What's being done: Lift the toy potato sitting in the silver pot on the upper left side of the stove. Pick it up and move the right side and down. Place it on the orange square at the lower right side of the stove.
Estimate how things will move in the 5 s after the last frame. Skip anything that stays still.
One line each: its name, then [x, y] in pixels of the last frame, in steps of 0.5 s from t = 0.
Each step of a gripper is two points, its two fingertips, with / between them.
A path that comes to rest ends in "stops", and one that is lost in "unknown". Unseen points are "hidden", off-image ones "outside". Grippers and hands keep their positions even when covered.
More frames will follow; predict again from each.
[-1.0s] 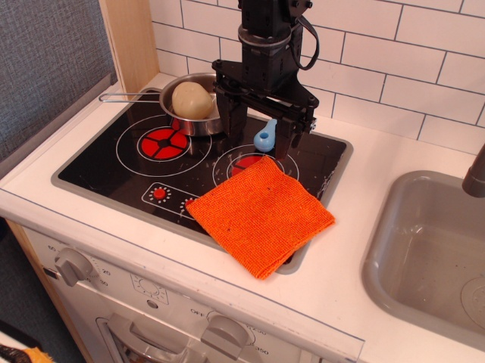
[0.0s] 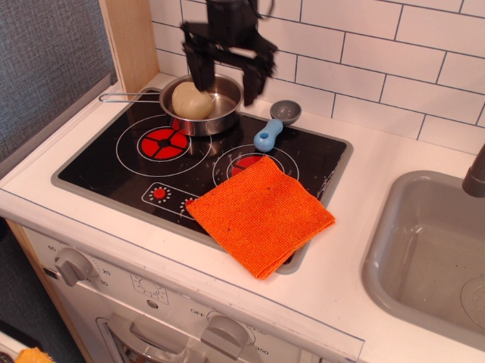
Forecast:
beige toy potato: [192, 101] [194, 101] [193, 101] [191, 102] [192, 107] [193, 103] [195, 101] [201, 103] [192, 104] [213, 81] [234, 59]
black robot gripper: [202, 91]/[249, 105] [193, 91]/[235, 104] [189, 89]/[230, 103] [178, 94]/[218, 107] [173, 102]/[215, 116] [179, 97]/[214, 109] [181, 87]/[206, 95] [182, 70]/[194, 73] [171, 99]/[202, 107] [190, 83]/[228, 95] [209, 67]/[253, 83]

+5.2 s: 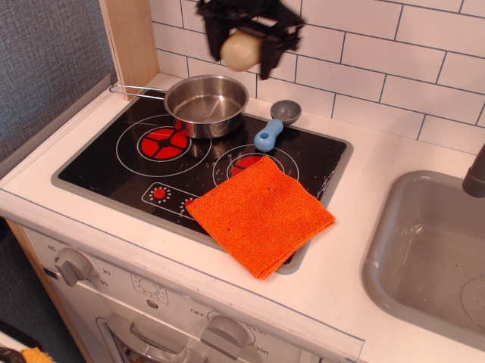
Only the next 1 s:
beige toy potato: [242, 50] [252, 109] [262, 168]
black robot gripper: [217, 61]/[264, 79] [221, 106]/[269, 127] [224, 151]/[275, 174]

